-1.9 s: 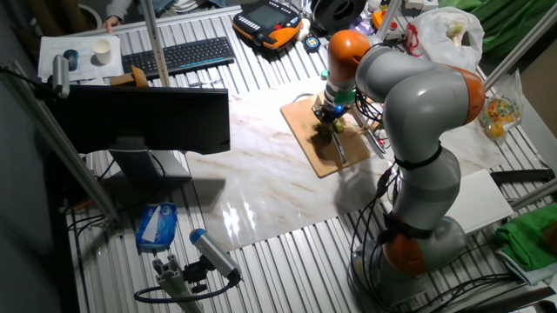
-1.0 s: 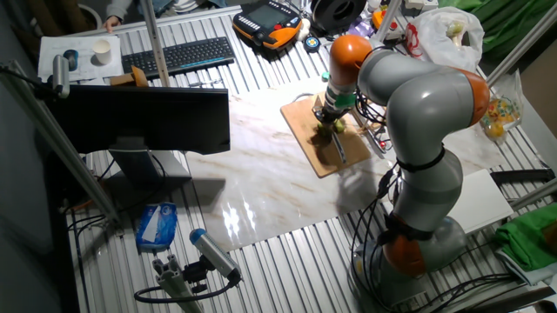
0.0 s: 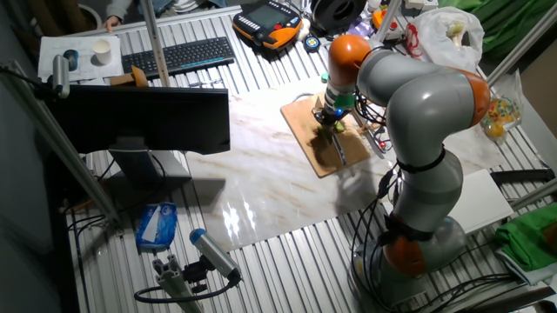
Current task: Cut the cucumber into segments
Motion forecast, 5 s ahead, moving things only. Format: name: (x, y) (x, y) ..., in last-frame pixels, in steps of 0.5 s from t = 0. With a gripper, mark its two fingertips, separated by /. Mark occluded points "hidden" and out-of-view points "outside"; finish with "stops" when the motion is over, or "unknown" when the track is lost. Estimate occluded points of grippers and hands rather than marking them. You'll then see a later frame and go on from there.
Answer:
steel cleaver knife: (328, 129) (329, 129) (329, 129) (330, 129) (330, 130) (330, 130) (333, 126) (336, 122) (342, 121) stops
robot gripper: (324, 125)/(329, 123) (324, 125)/(330, 123) (325, 125)/(330, 123) (326, 125)/(331, 123) (326, 127)/(331, 125) (326, 128)/(331, 126) (328, 124)/(334, 122) (331, 120)/(337, 118) (337, 119)/(342, 117) stops

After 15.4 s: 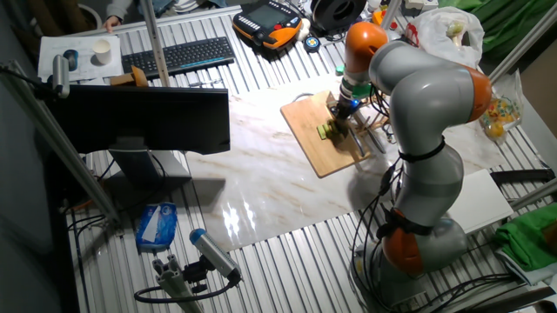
steel cleaver knife: (343, 121) (342, 121) (341, 121) (342, 120) (343, 119) (343, 119) (344, 117) (352, 111) (356, 110) (360, 108) (362, 109)
robot gripper: (338, 119)/(343, 117) (337, 119)/(342, 117) (336, 119)/(341, 117) (337, 118)/(342, 116) (337, 117)/(343, 115) (338, 116)/(343, 115) (339, 115)/(344, 113) (346, 110)/(351, 108) (350, 107)/(356, 106) (355, 106)/(360, 104) (357, 106)/(362, 104)

